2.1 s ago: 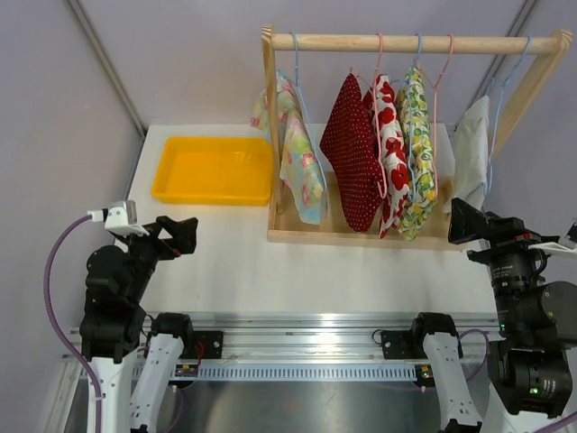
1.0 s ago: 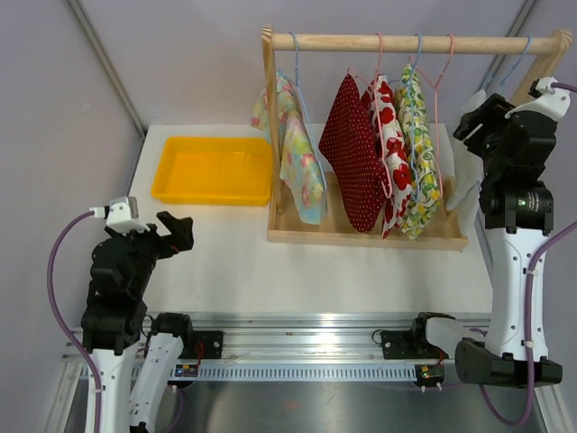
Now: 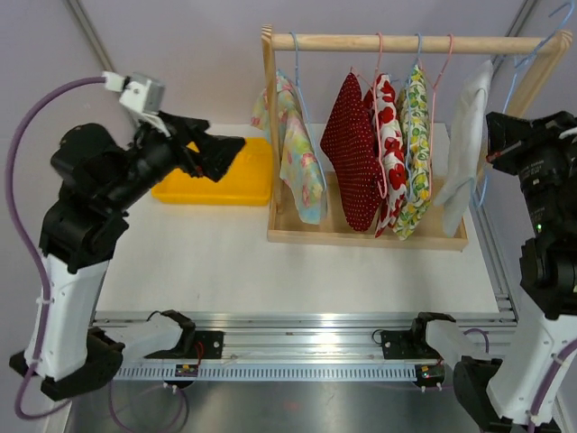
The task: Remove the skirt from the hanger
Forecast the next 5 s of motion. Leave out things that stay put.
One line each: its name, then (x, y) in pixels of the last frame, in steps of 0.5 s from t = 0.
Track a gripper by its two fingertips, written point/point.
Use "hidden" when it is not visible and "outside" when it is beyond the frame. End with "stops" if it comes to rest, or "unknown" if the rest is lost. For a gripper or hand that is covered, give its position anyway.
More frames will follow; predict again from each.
white skirt: (464, 149) (458, 187) (451, 224) (439, 233) (420, 265) (353, 344) (286, 264) (242, 194) (228, 163) (203, 173) (203, 173)
lemon print skirt: (414, 153) (413, 151) (412, 149) (412, 149) (412, 150) (414, 151) (414, 149) (415, 153) (417, 162) (415, 160) (421, 163)
white skirt with red flowers: (387, 153) (385, 153) (383, 152) (384, 151) (383, 151) (385, 153) (385, 150) (387, 154) (389, 163) stops
dark red polka dot skirt: (352, 153) (351, 153) (351, 152) (351, 152) (350, 152) (352, 152) (352, 150) (354, 155) (355, 165) stops
pastel floral skirt: (292, 147) (292, 147) (292, 147) (292, 147) (292, 147) (292, 147) (294, 148) (296, 154) (297, 163) stops
blue wire hanger: (505, 108) (504, 166) (505, 218) (499, 223) (490, 208) (501, 142) (490, 124) (483, 116) (486, 120) (488, 116) (492, 113)
pink wire hanger: (431, 117) (430, 117) (428, 117) (428, 117) (427, 117) (426, 117) (428, 116) (431, 119) (434, 126) (434, 125) (439, 126)
pink wire hanger: (372, 115) (371, 115) (369, 115) (369, 115) (369, 115) (368, 115) (369, 114) (371, 119) (374, 128) stops
blue wire hanger: (302, 117) (302, 117) (302, 117) (302, 117) (302, 117) (302, 117) (304, 118) (305, 124) (302, 133) (297, 131) (293, 131)
robot's left gripper: (210, 123)/(244, 138) (372, 219)/(396, 258) (419, 254)/(442, 297) (437, 269)/(437, 270) (373, 342)/(373, 342) (311, 364)/(311, 365) (284, 272)/(284, 273) (220, 146)/(221, 146) (194, 130)/(195, 130) (176, 159)/(208, 150) (165, 219)/(199, 213)
robot's right gripper: (495, 116)/(495, 116) (486, 199)/(486, 199) (492, 232)/(492, 232) (489, 231)/(489, 231) (487, 212)/(487, 212) (515, 137)/(515, 137) (480, 103)/(480, 103) (475, 122)/(475, 122) (460, 124)/(495, 143) (496, 129)/(539, 150) (433, 121)/(466, 133)

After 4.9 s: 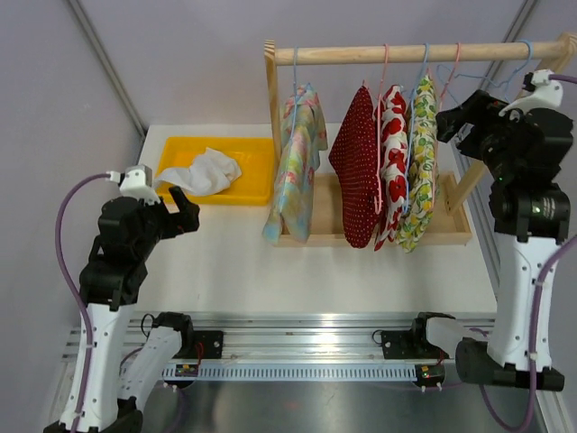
lemon print skirt: (419, 163) (434, 160) (441, 140) (431, 175) (421, 208) (429, 208) (432, 236) (403, 280) (350, 317) (336, 302) (273, 254)
pink wire hanger: (436, 126) (459, 123) (470, 100) (463, 128) (469, 177) (473, 182) (474, 175) (472, 155) (470, 135) (461, 170) (452, 131)
blue wire hanger: (409, 129) (409, 129) (412, 129) (408, 130) (405, 127) (404, 128) (401, 126) stops
pink wire hanger: (376, 127) (375, 127) (377, 126) (376, 127) (374, 123) (370, 126) (366, 125) stops
robot's left gripper: (163, 212)/(197, 205) (172, 224)/(204, 220) (193, 147)/(230, 154) (350, 179)/(378, 212) (398, 223)/(418, 266) (418, 275)/(427, 304) (423, 294)/(423, 294) (346, 388)/(346, 388) (321, 344)/(321, 344) (306, 306)/(306, 306) (227, 205)/(228, 205)
robot's right gripper: (441, 116)/(475, 128) (440, 134)/(441, 135) (451, 111)/(452, 111) (432, 141)/(432, 141) (436, 189)/(436, 189) (440, 193)/(440, 193) (438, 194)/(438, 194) (446, 160)/(447, 161) (440, 151)/(440, 151) (429, 193)/(430, 193) (430, 127)/(431, 127)

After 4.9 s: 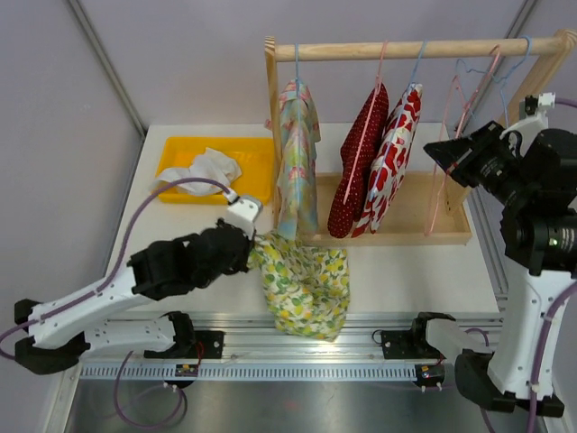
lemon print skirt: (302, 284) (186, 161) (200, 169) (215, 179) stops
white skirt with red flowers: (390, 161) (389, 155) (389, 157) (389, 159) (389, 161) (388, 160) (389, 165) (394, 173) (403, 187) (407, 199) (410, 206)
pink wire hanger: (453, 140) (448, 104) (444, 110) (439, 117) (449, 122) (447, 122) (448, 122) (447, 123) (450, 124) stops
blue wire hanger: (398, 124) (398, 122) (399, 123) (400, 124) (400, 124) (400, 124) (409, 128) (420, 138) (432, 152) (438, 165) (439, 172)
robot's left gripper: (252, 244)/(252, 244) (176, 84)/(177, 84) (195, 127)/(201, 126) (168, 138)/(200, 129) (163, 212)/(197, 205) (168, 231)/(201, 224) (170, 228)/(202, 222) (186, 130)/(218, 147) (320, 213)/(349, 247) (351, 236)/(381, 272) (364, 250)/(394, 285)
robot's right gripper: (429, 147)/(429, 147) (425, 114)/(426, 114) (423, 134)/(423, 134) (429, 131)/(458, 152) (420, 110)/(444, 121) (396, 119)/(410, 131) (396, 125)/(396, 125) (408, 135)/(408, 135) (415, 149)/(415, 149) (424, 170)/(424, 170) (422, 173)/(422, 173)

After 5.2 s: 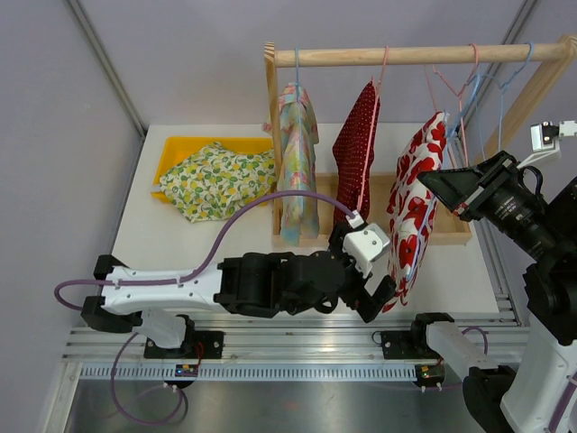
white skirt with red flowers: (414, 207) (406, 204) (410, 204) (400, 216) (379, 252) (350, 294) (290, 276) (226, 217) (197, 160) stops
blue wire hanger: (439, 173) (439, 171) (438, 171) (435, 156) (428, 125) (410, 109) (411, 119) (412, 126) (412, 126) (415, 125) (421, 122)
pink wire hanger: (372, 128) (372, 128) (372, 128) (372, 128) (369, 128) (359, 126) (363, 130) (367, 132) (372, 133) (376, 133) (379, 131)
robot's left gripper: (365, 256)/(395, 292) (358, 264)/(388, 301) (377, 265)/(391, 281) (380, 305)/(380, 305) (335, 354)/(335, 354) (311, 319)/(311, 319) (246, 253)/(246, 253) (200, 146)/(200, 146) (176, 75)/(176, 75) (207, 163)/(235, 158) (158, 162)/(194, 155)
robot's right gripper: (422, 173)/(422, 173) (421, 173)/(421, 173) (420, 173)/(420, 173) (419, 164)/(419, 164) (415, 120)/(415, 120) (397, 111)/(397, 111) (403, 136)/(403, 136) (405, 149)/(431, 161) (412, 163)/(439, 173) (397, 160)/(417, 161) (378, 131)/(393, 138)

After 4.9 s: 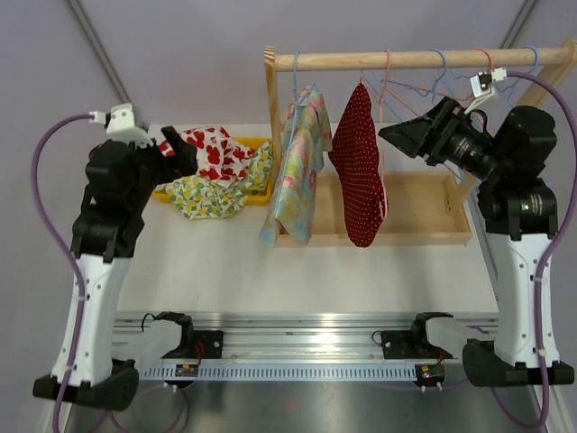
dark red polka dot skirt: (359, 165) (358, 164) (365, 154) (374, 166) (386, 182) (380, 188) (366, 239) (336, 319) (295, 291) (228, 248) (209, 171)
pink wire hanger: (455, 117) (455, 117) (460, 123) (460, 126) (455, 128) (451, 128) (451, 128) (457, 128) (458, 125) (457, 120) (455, 117)
pink wire hanger: (379, 131) (378, 131) (391, 114) (399, 130) (416, 158) (415, 162) (409, 149) (399, 122) (388, 123) stops
robot's left gripper: (160, 154)/(196, 146) (168, 194)/(202, 189) (167, 137)/(202, 148) (332, 187)/(366, 215) (366, 222)/(399, 253) (386, 252)/(387, 254) (375, 304)/(375, 304) (312, 359)/(312, 359) (271, 264)/(271, 264) (216, 211)/(216, 211) (173, 103)/(174, 103)
robot's right gripper: (382, 132)/(397, 137) (372, 135)/(372, 135) (381, 118)/(381, 118) (391, 134)/(391, 134) (407, 161)/(407, 161) (405, 166)/(405, 166) (401, 150)/(401, 150) (390, 125)/(390, 125) (379, 138)/(379, 138) (376, 145)/(395, 154) (381, 168)/(404, 172)

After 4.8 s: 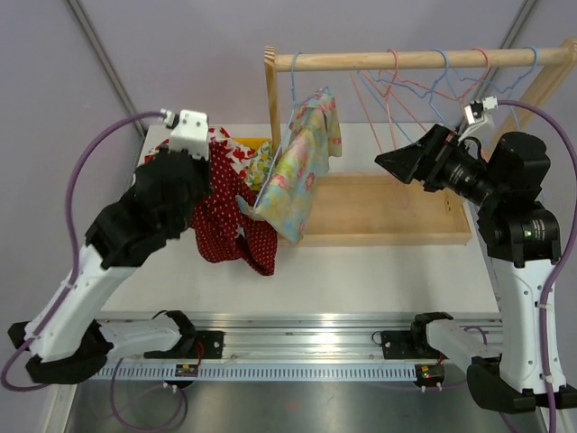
dark red polka dot skirt: (230, 212) (175, 106) (201, 152) (206, 161) stops
pastel floral skirt: (297, 168) (292, 172) (293, 171) (294, 169) (294, 165) (296, 162) (298, 159) (311, 154) (318, 146) (323, 158) (327, 202)
pink wire hanger: (455, 117) (455, 117) (455, 117) (458, 120) (466, 122) stops
pink wire hanger: (386, 124) (386, 122) (386, 123) (386, 126) (371, 128) (339, 124) (341, 126) (348, 124) (348, 126) (350, 126) (353, 124)
blue wire hanger: (288, 133) (283, 132) (282, 132) (285, 133) (288, 133) (299, 131) (303, 129) (319, 120) (336, 121) stops
robot's left gripper: (200, 156)/(200, 156) (187, 65)/(187, 65) (218, 171)/(234, 169) (181, 143)/(216, 137) (233, 174)/(268, 180) (252, 183)/(286, 192) (243, 186)/(278, 194) (303, 221)/(333, 249) (333, 224)/(355, 244) (328, 240)/(329, 240) (309, 321)/(309, 321)
robot's right gripper: (379, 159)/(400, 164) (382, 177)/(405, 181) (381, 175)/(404, 178) (374, 124)/(385, 126) (310, 122)/(330, 126) (287, 144)/(305, 146) (299, 147)/(299, 147) (318, 134)/(318, 134) (329, 143)/(329, 143) stops

